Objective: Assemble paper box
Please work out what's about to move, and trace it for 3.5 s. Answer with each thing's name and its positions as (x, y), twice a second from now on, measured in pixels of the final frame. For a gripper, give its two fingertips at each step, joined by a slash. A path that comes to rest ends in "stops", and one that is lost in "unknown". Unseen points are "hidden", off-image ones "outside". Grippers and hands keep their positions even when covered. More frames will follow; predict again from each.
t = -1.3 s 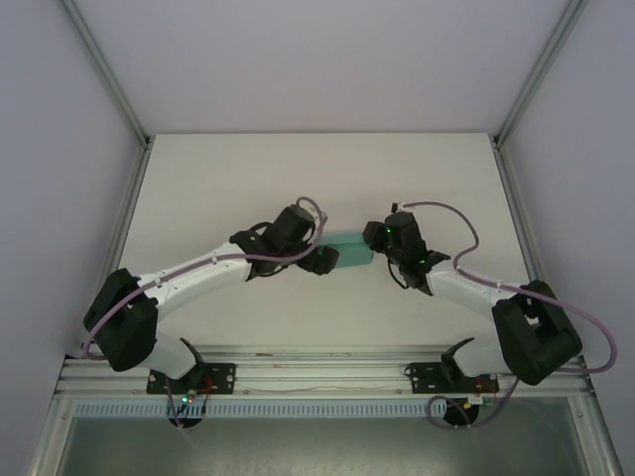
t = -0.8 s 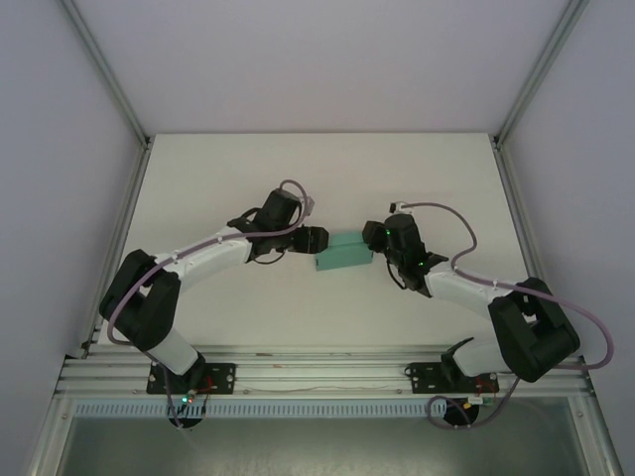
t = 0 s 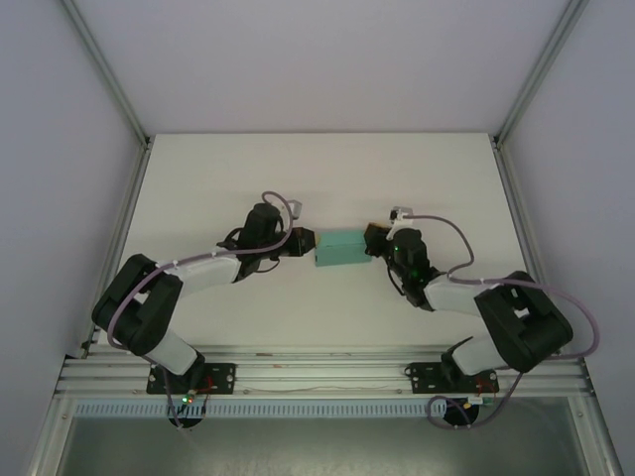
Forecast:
teal paper box: (343, 248) (344, 251) (344, 251) hidden hidden (341, 231) stops
robot's left gripper: (319, 241)/(321, 241) (293, 209)/(324, 215) (247, 228)/(281, 229) (245, 233)/(280, 233) (241, 229)/(276, 229) (178, 232)/(213, 221) (179, 231)/(214, 224) (183, 221)/(218, 216)
robot's right gripper: (363, 227)/(366, 226) (344, 224)/(372, 206) (337, 260)/(335, 227) (335, 238)/(333, 220) (333, 262)/(331, 228) (407, 221)/(442, 207) (424, 225)/(459, 222) (426, 219)/(461, 221)

